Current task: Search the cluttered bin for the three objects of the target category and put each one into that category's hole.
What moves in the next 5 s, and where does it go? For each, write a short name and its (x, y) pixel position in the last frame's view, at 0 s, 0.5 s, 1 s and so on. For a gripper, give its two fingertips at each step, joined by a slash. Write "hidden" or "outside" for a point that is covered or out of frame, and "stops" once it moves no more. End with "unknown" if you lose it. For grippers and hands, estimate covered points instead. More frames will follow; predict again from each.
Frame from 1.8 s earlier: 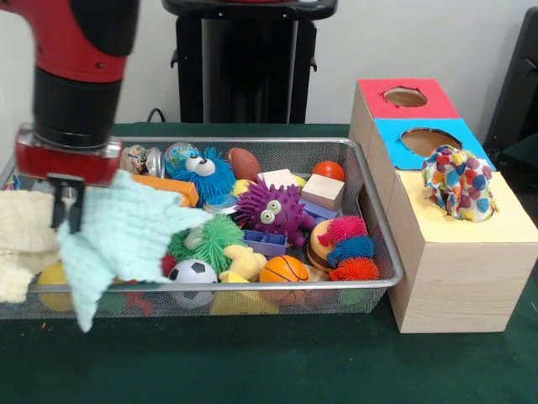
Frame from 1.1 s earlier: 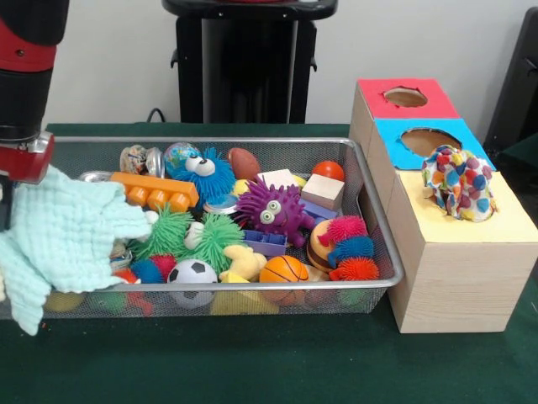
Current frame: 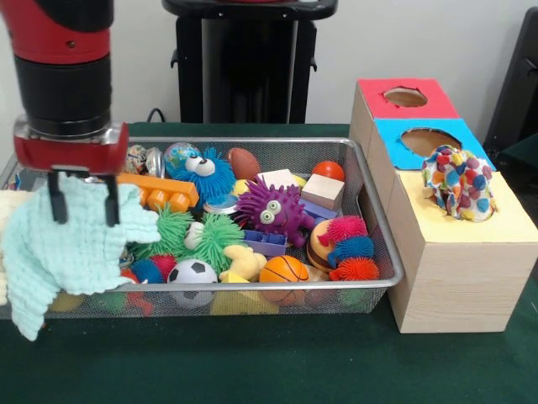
blue spiky toy with eyes: (204, 177) (204, 177) (204, 177) (204, 177) (204, 178) (206, 180) (206, 183) (203, 187) (202, 188) (212, 186) (230, 179)
long orange block: (155, 191) (155, 191) (155, 191) (155, 191) (155, 191) (154, 191) (146, 190) (136, 189) (135, 189) (140, 191) (143, 192)
crushed patterned can: (141, 162) (141, 162) (141, 162) (141, 162) (141, 162) (139, 162) (124, 167) (111, 172) (112, 172) (115, 172) (117, 172)
black can with silver top: (222, 210) (222, 210) (222, 210) (222, 210) (222, 210) (223, 210) (224, 210) (225, 211) (226, 211) (232, 213) (237, 214)
gripper: (95, 226)/(57, 225) (165, 209)/(128, 210) (221, 196)/(186, 199) (233, 177)/(202, 180) (208, 168)/(178, 169) (201, 180)/(174, 181) (207, 192)/(180, 193) (189, 201)/(189, 201) (192, 205)/(192, 205) (208, 194)/(208, 194) (234, 180)/(234, 180)

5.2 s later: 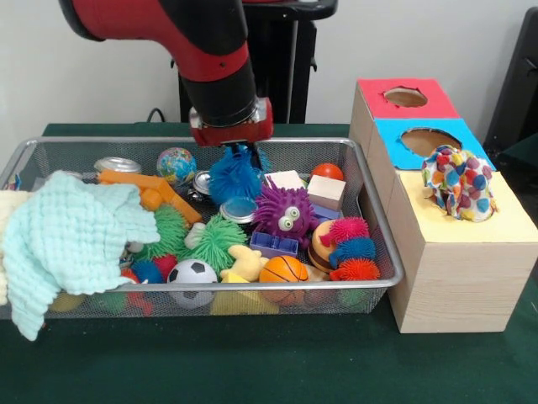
blue spiky toy with eyes: (237, 176) (264, 172) (276, 169) (288, 164) (299, 160) (294, 162) (268, 167) (256, 167) (266, 163) stops
gripper: (246, 176)/(246, 176) (268, 170)/(268, 170) (277, 167)/(277, 167) (289, 158)/(289, 158) (302, 149)/(302, 149) (300, 154)/(300, 154) (273, 164)/(270, 164) (267, 173)/(235, 174) (235, 180)/(201, 179) (181, 191)/(143, 187) (126, 230)/(87, 225)

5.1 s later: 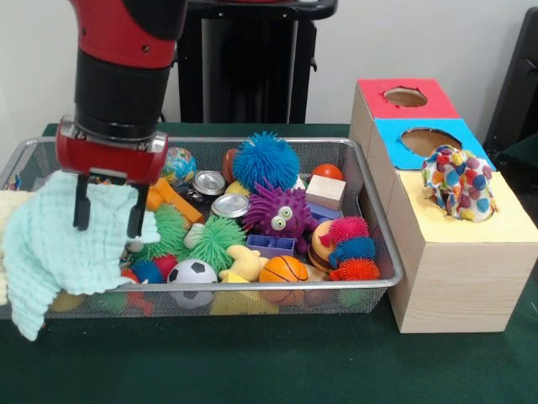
mint green cloth: (74, 242) (75, 242) (78, 244) (82, 245) stops
gripper: (121, 235)/(82, 230) (120, 249)/(83, 245) (127, 252)/(91, 248) (134, 252)/(97, 249) (151, 254)/(115, 251) (191, 256)/(155, 255) (222, 252)/(185, 251) (199, 237)/(165, 234) (175, 220)/(142, 215) (134, 176)/(101, 169) (76, 155)/(40, 145)

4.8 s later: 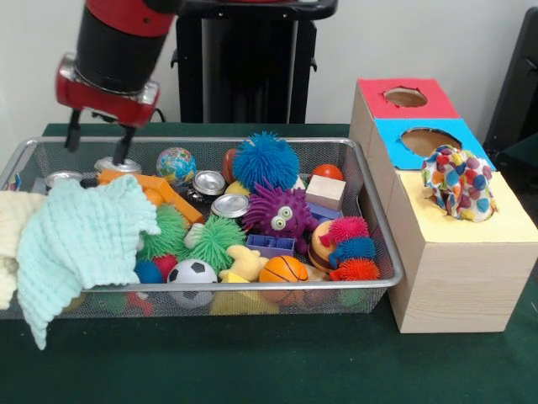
mint green cloth: (83, 244) (83, 244) (83, 244) (83, 244) (83, 244) (86, 249) (89, 254) (102, 255) (122, 256) (163, 259) (186, 261)
cream cloth: (16, 242) (16, 242) (16, 242) (16, 242) (15, 244) (13, 257) (10, 276) (18, 280) (34, 282) (73, 275) (99, 271)
crumpled polka-dot paper: (12, 189) (12, 189) (12, 189) (12, 189) (12, 189) hidden hidden hidden (26, 229) (77, 223) (107, 215)
gripper: (106, 162)/(71, 153) (35, 155)/outside outside outside (9, 221)/outside (19, 247)/outside (1, 268)/(1, 268) (6, 270)/(6, 270) (47, 264)/(47, 264) (114, 253)/(114, 253) (138, 247)/(138, 247)

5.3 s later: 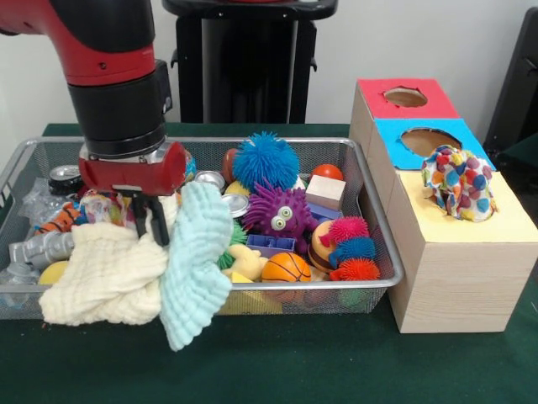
mint green cloth: (195, 263) (222, 262) (235, 263) (235, 262) (230, 259) stops
cream cloth: (109, 271) (150, 256) (178, 244) (192, 230) (192, 216) stops
crumpled polka-dot paper: (116, 212) (159, 198) (190, 190) (204, 183) (217, 178) (218, 171) (222, 168) stops
gripper: (146, 246)/(146, 246) (180, 236)/(180, 236) (221, 226)/(221, 226) (231, 221)/(231, 221) (253, 215)/(223, 213) (252, 202)/(221, 201) (259, 153)/(227, 153) (253, 128)/(220, 128) (213, 129)/(181, 126) (170, 136)/(138, 131) (159, 142)/(126, 137)

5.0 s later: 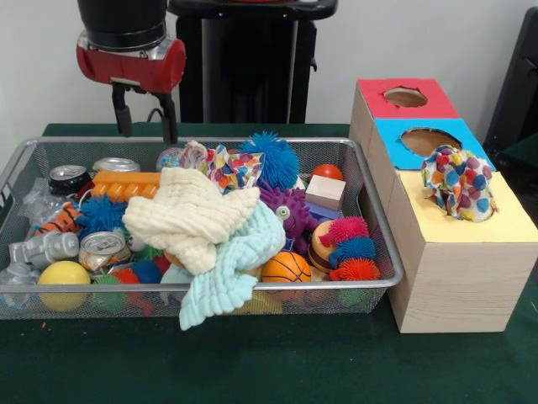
crumpled polka-dot paper: (223, 168) (223, 168) (223, 168) (223, 168) (223, 168) (223, 168) (223, 168) (224, 169) (233, 171) (241, 174) (242, 174)
gripper: (158, 142)/(126, 137) (144, 135)/(112, 129) (154, 128)/(123, 124) (178, 131)/(147, 128) (189, 135)/(158, 132) (189, 147)/(158, 144) (179, 171)/(149, 167) (195, 179)/(165, 174) (217, 171)/(187, 167) (235, 172)/(204, 169) (228, 175)/(197, 171)

